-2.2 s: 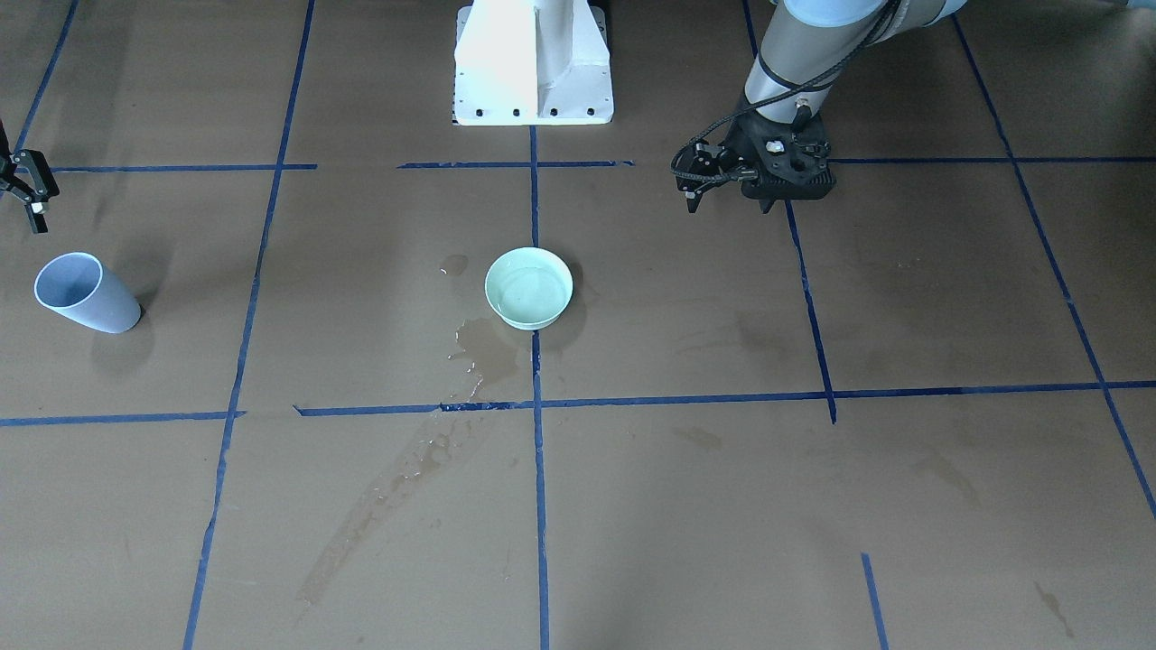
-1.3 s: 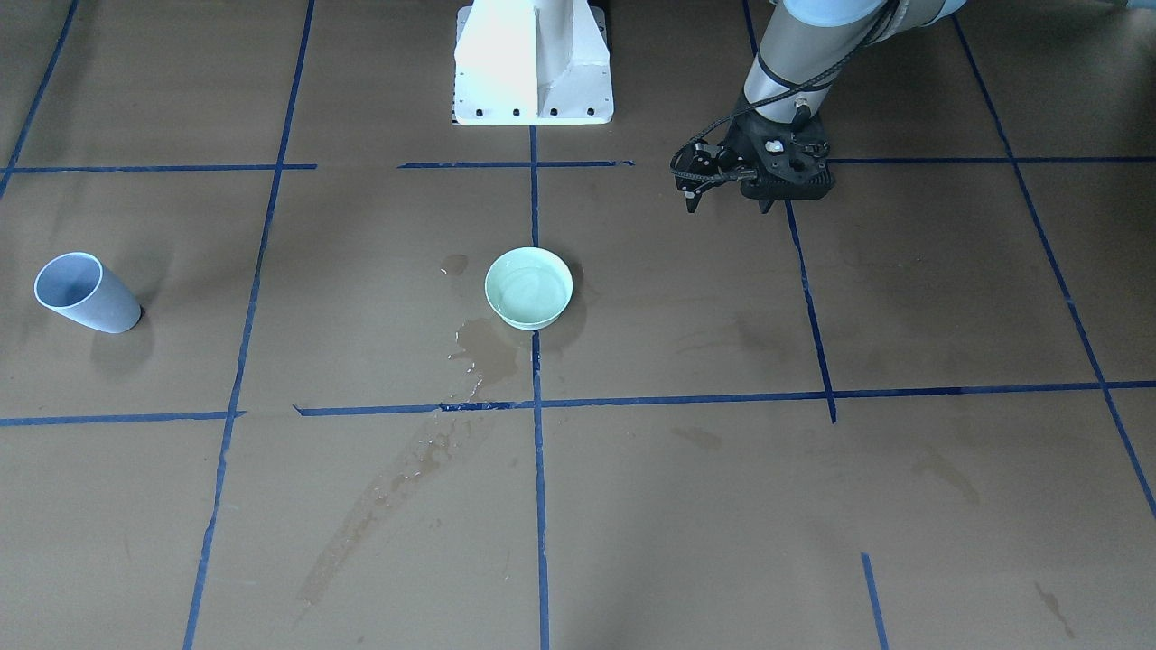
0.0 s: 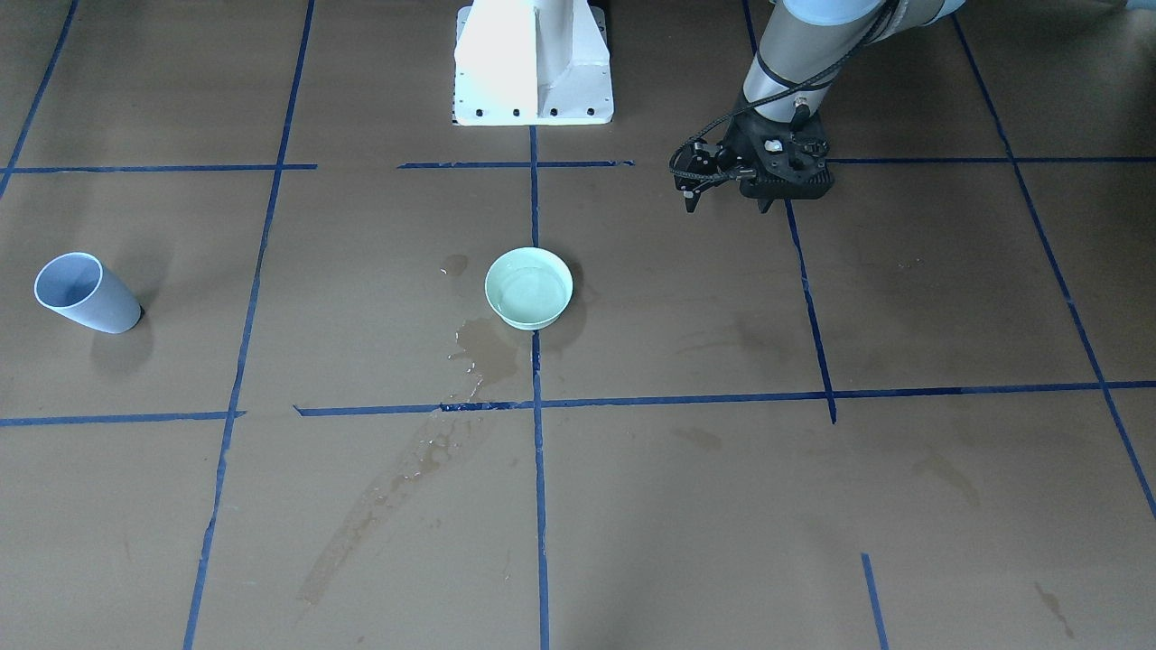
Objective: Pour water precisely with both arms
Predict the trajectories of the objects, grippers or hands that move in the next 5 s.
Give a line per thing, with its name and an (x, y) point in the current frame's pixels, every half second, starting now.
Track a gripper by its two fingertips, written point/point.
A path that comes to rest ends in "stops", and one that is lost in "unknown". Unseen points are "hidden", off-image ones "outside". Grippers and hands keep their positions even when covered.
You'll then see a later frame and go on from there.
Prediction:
pale green bowl: (529, 289) (529, 289) (529, 289) (529, 289) (529, 289) (528, 288) (526, 287) (539, 285) (579, 280) (673, 275) (792, 271)
robot's left gripper: (755, 211)/(689, 210) (755, 211)/(689, 210) (727, 217)/(661, 219) (654, 240)/(591, 248) (612, 269)/(554, 280) (595, 269)/(541, 280) (569, 276)/(559, 278) (565, 277)/(564, 277) (601, 275)/(600, 275) (701, 277)/(700, 277) (826, 282)/(825, 282)

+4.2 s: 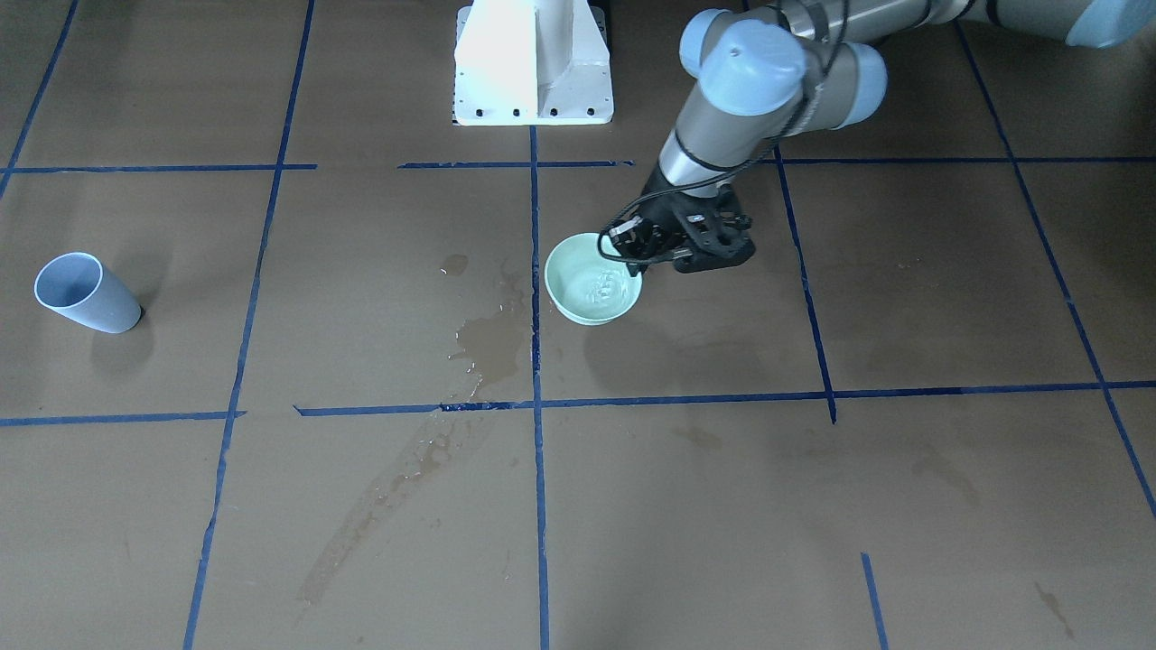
pale green bowl: (592, 278) (712, 274) (832, 270) (918, 269) (934, 274) (950, 278) (957, 282) (945, 283) (934, 283) stops
robot's left gripper: (632, 273)/(630, 273) (742, 280)/(741, 280) (870, 280)/(869, 280) (980, 267)/(979, 266) (1021, 270)/(1019, 269) (1018, 281)/(1017, 281) (984, 283)/(983, 283) (974, 284)/(968, 283) (981, 289)/(953, 286) (1025, 292)/(972, 284) (1111, 296)/(1049, 285)

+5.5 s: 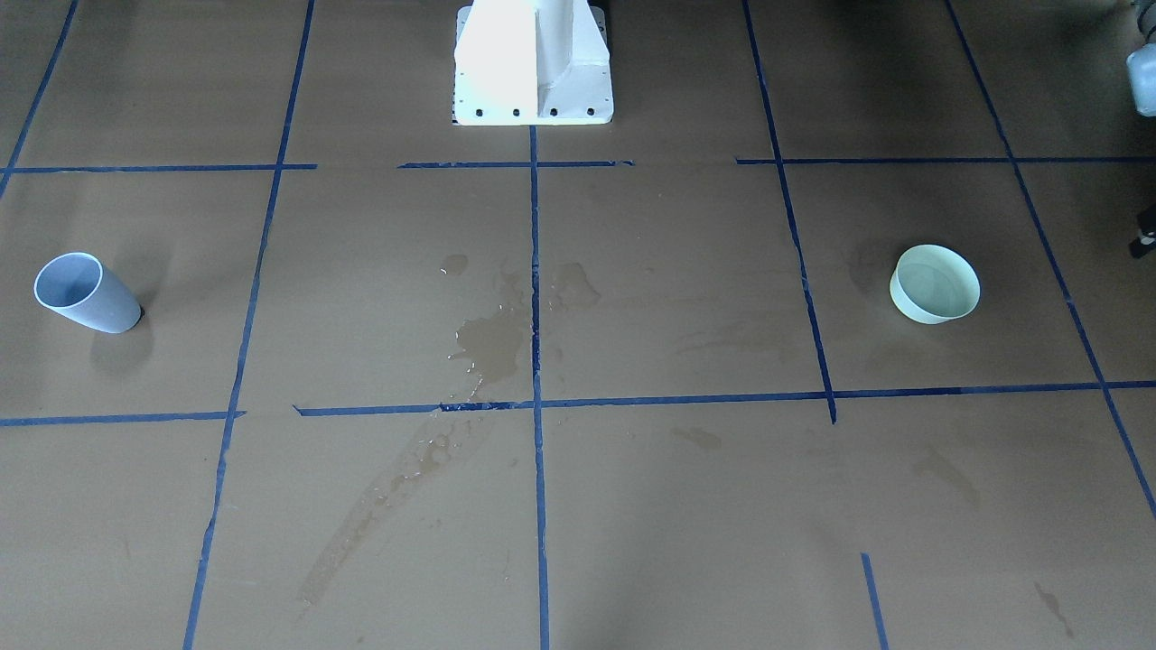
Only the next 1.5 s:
robot's left gripper: outside/(1131, 257) outside outside outside

